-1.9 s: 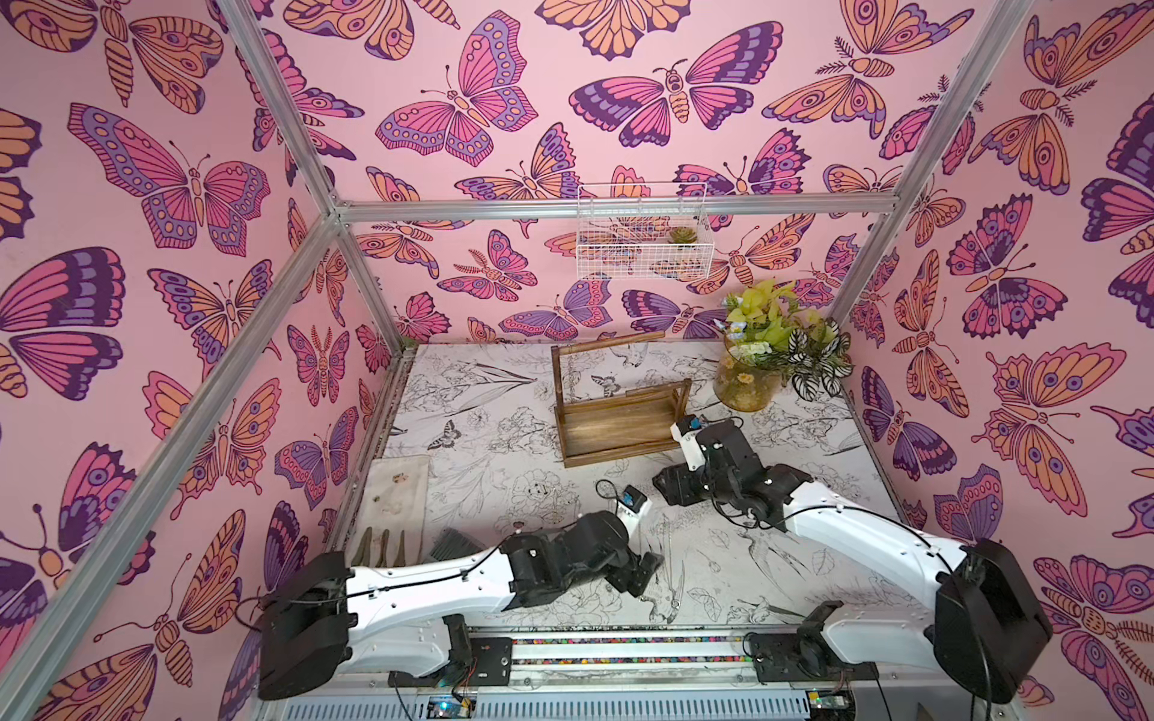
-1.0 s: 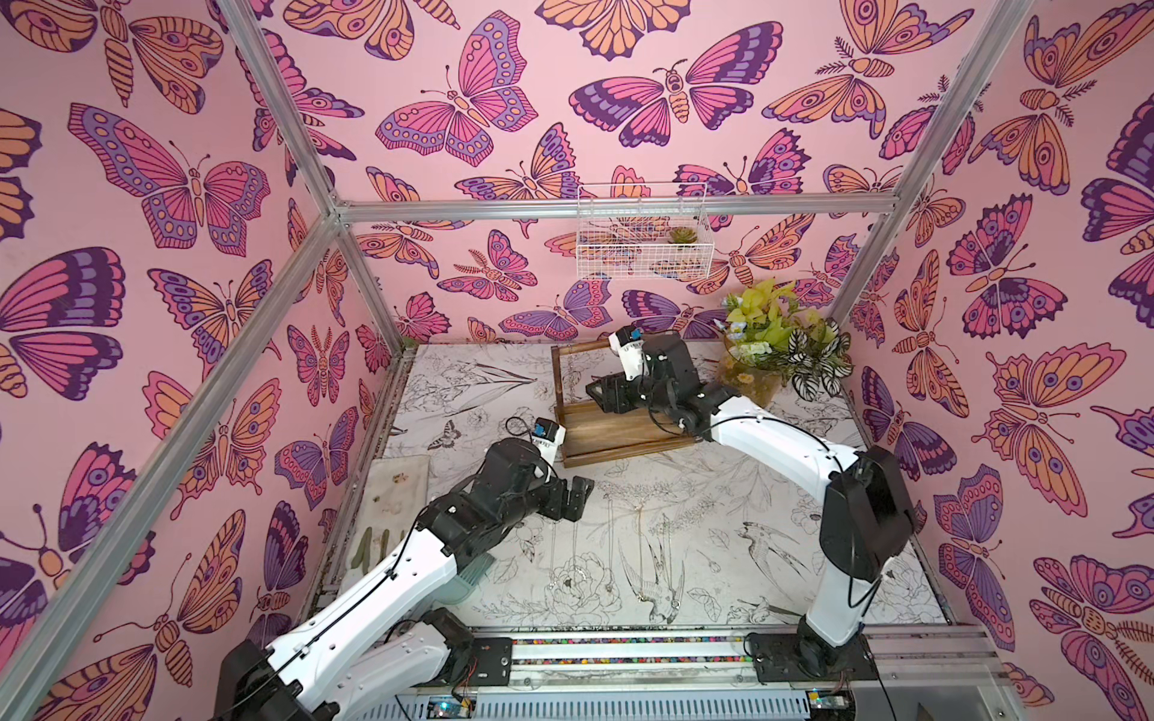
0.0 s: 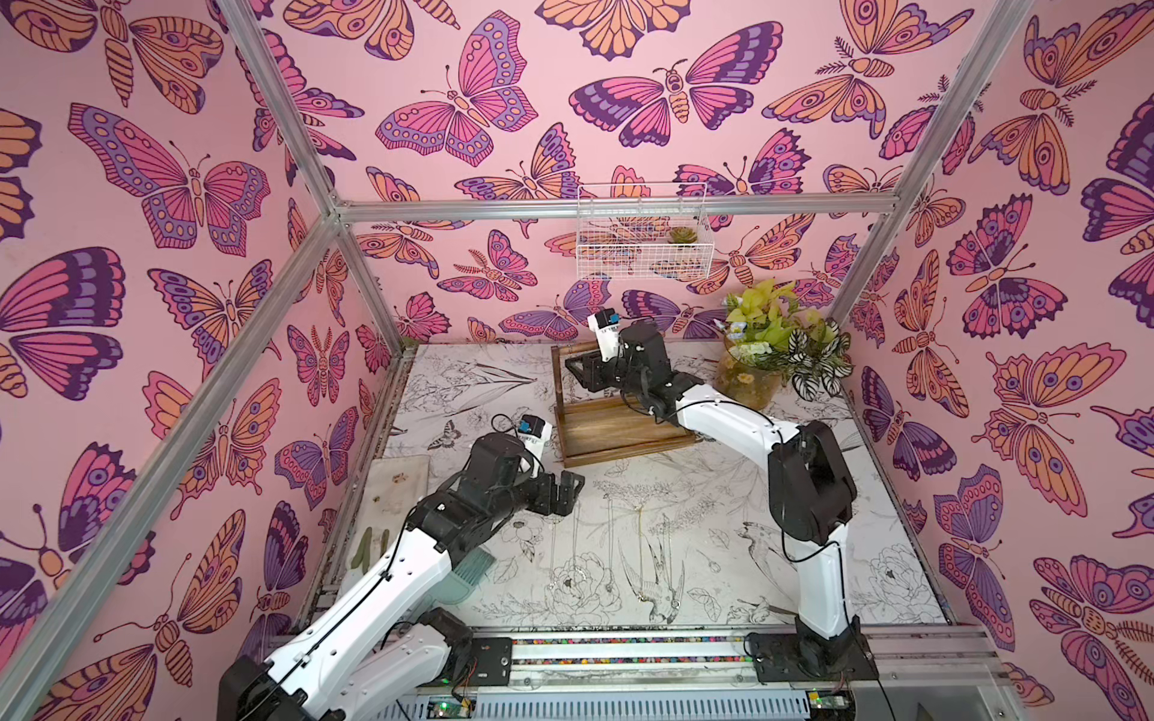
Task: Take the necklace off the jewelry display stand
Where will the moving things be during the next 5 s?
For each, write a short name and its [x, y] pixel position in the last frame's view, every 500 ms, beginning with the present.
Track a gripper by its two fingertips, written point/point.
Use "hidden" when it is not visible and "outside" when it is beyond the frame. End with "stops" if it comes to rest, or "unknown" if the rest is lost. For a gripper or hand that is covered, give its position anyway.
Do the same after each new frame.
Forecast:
thin chain necklace: [572, 377] [572, 377] [576, 380] [594, 383] [628, 379] [661, 373] [680, 371] [690, 368] [701, 371] [711, 377] [718, 386]
robot's left gripper: [539, 469]/[582, 480] [537, 473]/[581, 484] [537, 476]/[580, 487] [537, 478]/[580, 489] [540, 479]/[582, 490] [542, 481]/[584, 492] [548, 483]/[589, 495] [573, 459]/[612, 473] [618, 429]/[653, 450] [661, 407]/[692, 438] [691, 403]/[716, 437]
robot's right gripper: [565, 363]/[579, 359] [566, 360]/[574, 357] [569, 358]/[571, 357] [590, 358]/[591, 357] [624, 346]/[626, 345] [662, 337]/[664, 337] [682, 337]/[684, 337] [692, 325]/[694, 325] [711, 322]/[714, 321] [715, 331]/[717, 331] [723, 344]/[725, 343]

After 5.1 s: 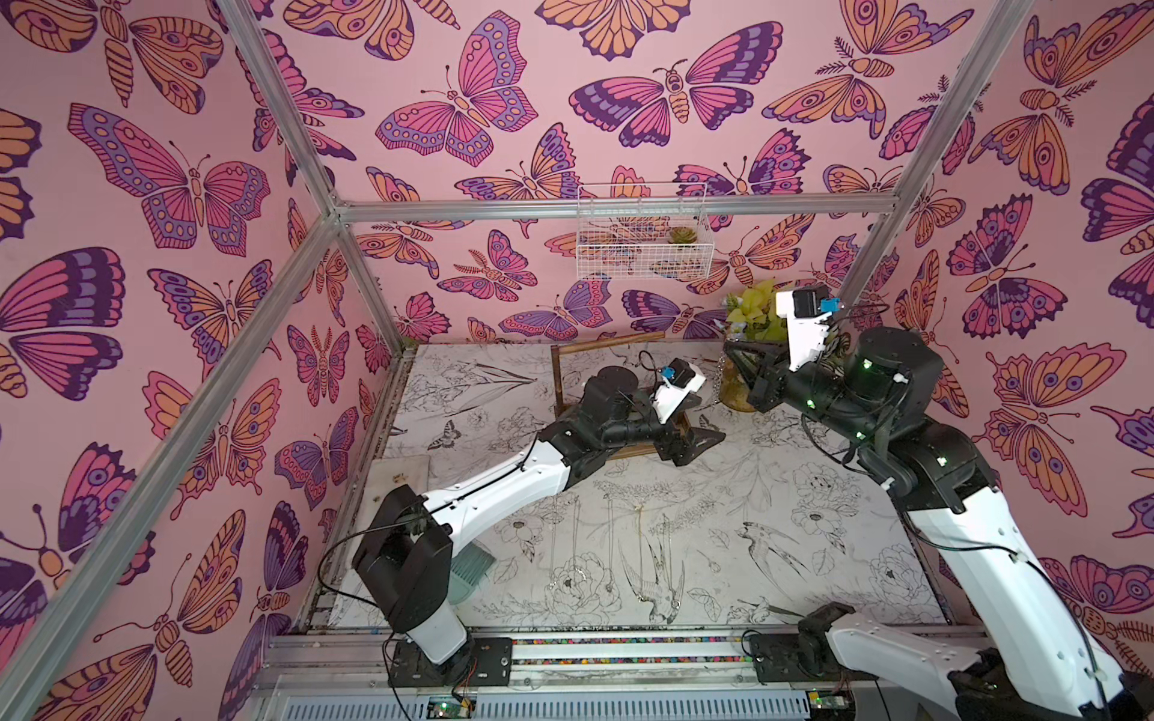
thin chain necklace: [719, 389] [722, 390] [725, 385] [727, 380] [726, 386] [720, 415] [714, 454] [706, 496] [704, 522] [700, 539] [697, 552]
robot's left gripper: [702, 403]/[725, 437] [721, 409]/[734, 431] [725, 419]/[730, 428] [721, 421]/[723, 424] [720, 427]/[722, 429] [717, 453]/[719, 455] [713, 500]/[715, 502] [707, 543]/[709, 545] [709, 563]/[711, 566] [706, 580]/[708, 582] [701, 591]/[703, 593]
robot's right gripper: [725, 345]/[727, 344] [726, 349]/[728, 348] [734, 342]/[736, 342] [735, 342]/[737, 341] [736, 342]/[738, 341] [721, 372]/[723, 372] [713, 406]/[715, 406] [709, 445]/[711, 445] [703, 468]/[705, 468] [699, 484]/[700, 484] [698, 496]/[700, 496]

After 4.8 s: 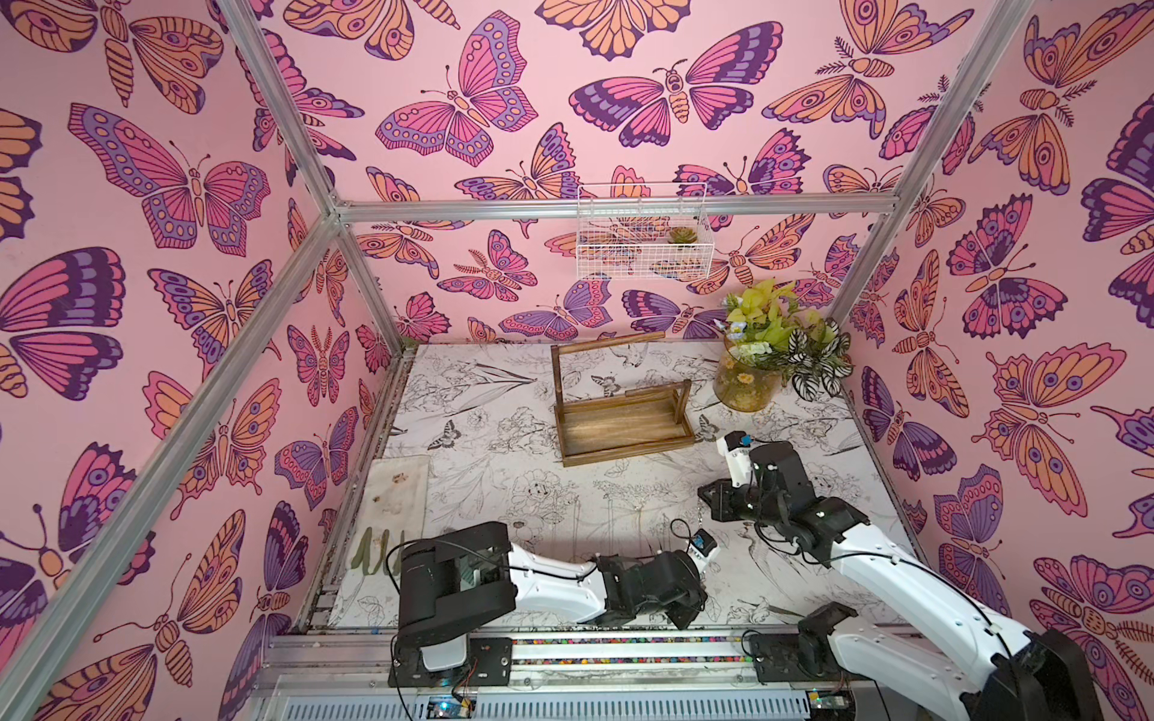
robot's left gripper: [702, 588]/[704, 590] [702, 596]/[704, 599] [702, 603]/[704, 605] [702, 603]/[705, 606] [701, 603]/[710, 610] [684, 600]/[704, 618] [677, 592]/[701, 615] [647, 543]/[683, 573] [553, 450]/[600, 469] [476, 443]/[524, 449] [444, 436]/[489, 436]
robot's right gripper: [698, 492]/[700, 492] [695, 503]/[697, 503] [692, 510]/[694, 510] [691, 514]/[693, 514] [691, 516]/[693, 516] [692, 513]/[694, 513] [677, 500]/[700, 499] [676, 469]/[708, 466] [695, 449]/[736, 445] [742, 444]/[787, 446] [751, 437]/[796, 438]

